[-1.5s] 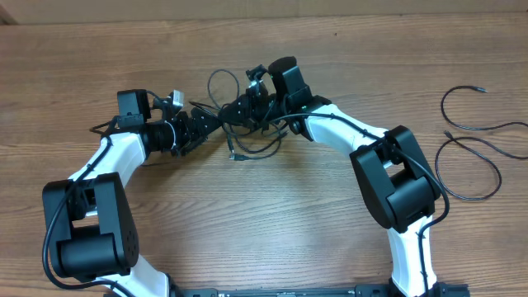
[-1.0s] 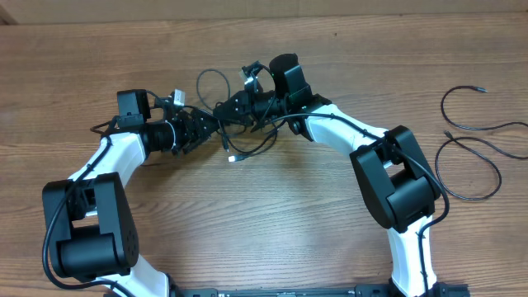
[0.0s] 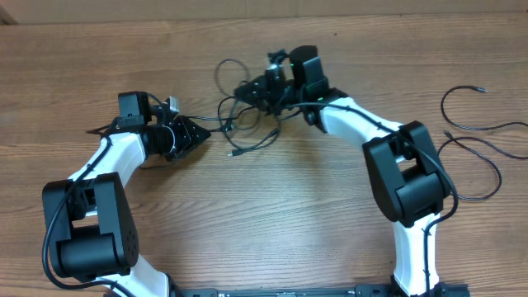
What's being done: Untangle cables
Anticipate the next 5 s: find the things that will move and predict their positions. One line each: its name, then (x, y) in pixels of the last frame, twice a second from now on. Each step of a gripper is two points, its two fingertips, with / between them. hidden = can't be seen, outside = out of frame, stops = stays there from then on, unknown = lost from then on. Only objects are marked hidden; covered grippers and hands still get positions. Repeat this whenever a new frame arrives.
long thin black cable: (241, 104) (249, 106) (256, 107) (264, 109) stops
robot's left gripper: (205, 139)/(209, 134) (199, 143)/(211, 131) (198, 143)/(211, 131) (200, 138)/(216, 123) (200, 138)/(211, 129) stops
robot's right gripper: (240, 94)/(240, 94) (250, 103)/(250, 103) (252, 101)/(252, 101) (259, 109)/(259, 109) (251, 113)/(251, 113) (239, 106)/(263, 120) (239, 106)/(263, 120) (239, 106)/(263, 120) (239, 106)/(263, 120) (240, 105)/(252, 113) (235, 72)/(247, 77)

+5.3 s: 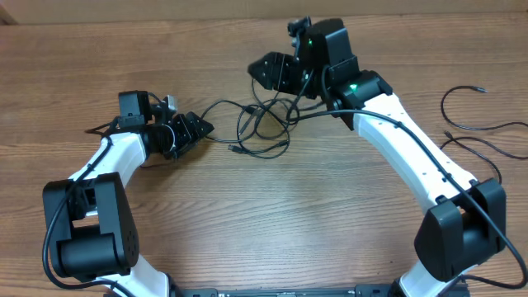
short black USB cable: (249, 134) (249, 134) (249, 134) (249, 134) (249, 134) (248, 134) (244, 134) (236, 134) (227, 134) (223, 136) (223, 136)
long thin black cable: (266, 109) (266, 109) (266, 109) (266, 109) (265, 109) (264, 108) (257, 107) (245, 108) (233, 111) (228, 109) (227, 109)
robot's right gripper: (254, 72)/(274, 76) (273, 72)/(302, 76) (288, 77)/(288, 77) (285, 92)/(293, 95) (289, 122)/(299, 128) (288, 121)/(297, 127) (286, 124)/(286, 124) (258, 94)/(258, 94) (228, 73)/(228, 73) (232, 65)/(240, 63) (230, 70)/(274, 62)

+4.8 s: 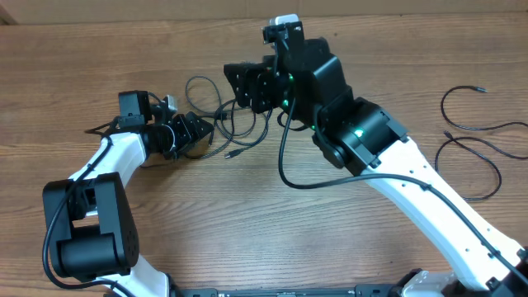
short black USB cable: (223, 136) (223, 136) (223, 136) (223, 136) (223, 136) (223, 136) (223, 136) (223, 136) (223, 136) (225, 138) (238, 107)
long thin black cable: (227, 109) (227, 109) (227, 109) (227, 109) (227, 109) (227, 109) (227, 109) (227, 109) (227, 109) (229, 111) (249, 100)
robot's left gripper: (197, 142)/(212, 128) (194, 145)/(215, 126) (192, 142)/(212, 125) (213, 106)/(248, 103) (213, 101)/(246, 100) (213, 109)/(245, 110) (225, 86)/(257, 87) (229, 90)/(261, 94) (234, 93)/(263, 98) (239, 103)/(240, 103) (243, 73)/(243, 73)
robot's right gripper: (230, 70)/(265, 62) (265, 64)/(307, 66) (297, 79)/(331, 92) (299, 92)/(334, 104) (304, 103)/(339, 115) (304, 102)/(339, 114) (304, 102)/(339, 113) (304, 102)/(339, 113) (303, 104)/(337, 115) (302, 103)/(337, 114) (292, 103)/(326, 113)

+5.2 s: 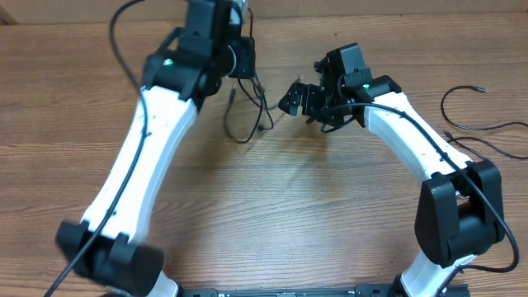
short black USB cable: (243, 95) (240, 97) (225, 95) (208, 92) (144, 86) (87, 106) (97, 107) (105, 108) (112, 108) (110, 110) (105, 105)
long thin black cable: (257, 96) (251, 119) (257, 122) (266, 119) (257, 112) (242, 125) (242, 131) (237, 146) (235, 159) (232, 159) (229, 154)
robot's left gripper: (243, 51)/(243, 51) (238, 66)/(238, 66) (244, 85)/(245, 85) (254, 65)/(254, 65) (98, 25)/(99, 25) (25, 63)/(25, 63) (41, 55)/(42, 55) (60, 57)/(61, 56) (62, 57)/(63, 56) (63, 59)/(63, 59) (58, 66)/(58, 66)
robot's right gripper: (281, 106)/(313, 114) (252, 126)/(281, 124) (248, 128)/(277, 125) (254, 126)/(283, 122) (258, 132)/(284, 130) (263, 130)/(286, 130) (265, 131)/(297, 137) (250, 122)/(279, 129) (243, 139)/(270, 144) (231, 156)/(252, 152) (225, 162)/(237, 156)

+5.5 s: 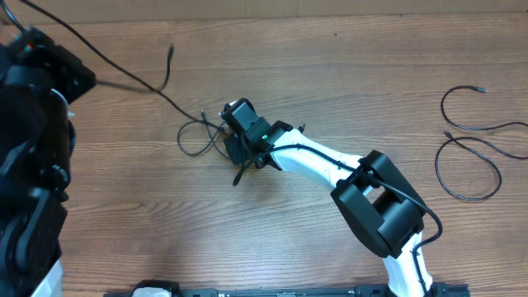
short black USB cable: (100, 84) (86, 92) (72, 101) (134, 112) (165, 135) (173, 158) stops
long thin black cable: (231, 139) (231, 140) (232, 140) (248, 128) (255, 123) stops
robot's left gripper: (33, 32)/(33, 32) outside (12, 53)/(13, 53) (115, 66)/(115, 66) (142, 105)/(143, 105) (150, 124)/(159, 121) (147, 137)/(173, 130) (148, 137)/(172, 127) (121, 155)/(145, 133) (138, 186)/(154, 160) (150, 187)/(152, 181)
robot's right gripper: (237, 144)/(239, 143) (239, 143)/(239, 143) (243, 142)/(243, 142) (267, 123)/(267, 123) stops

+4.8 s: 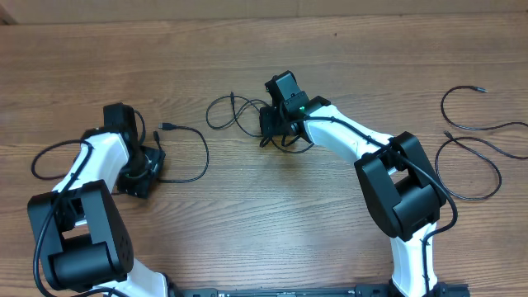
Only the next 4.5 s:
robot's left gripper: (147, 195)/(157, 170) (147, 177)/(147, 177) (139, 166)/(139, 166) (141, 162)/(142, 161) stops
robot's right gripper: (266, 123)/(269, 123) (264, 123)/(271, 123) (247, 105)/(269, 101) (242, 92)/(260, 85) (244, 107)/(263, 96) (250, 109)/(265, 96) (245, 109)/(260, 95) (246, 111)/(257, 98) (245, 112)/(259, 97) (254, 102)/(254, 102)

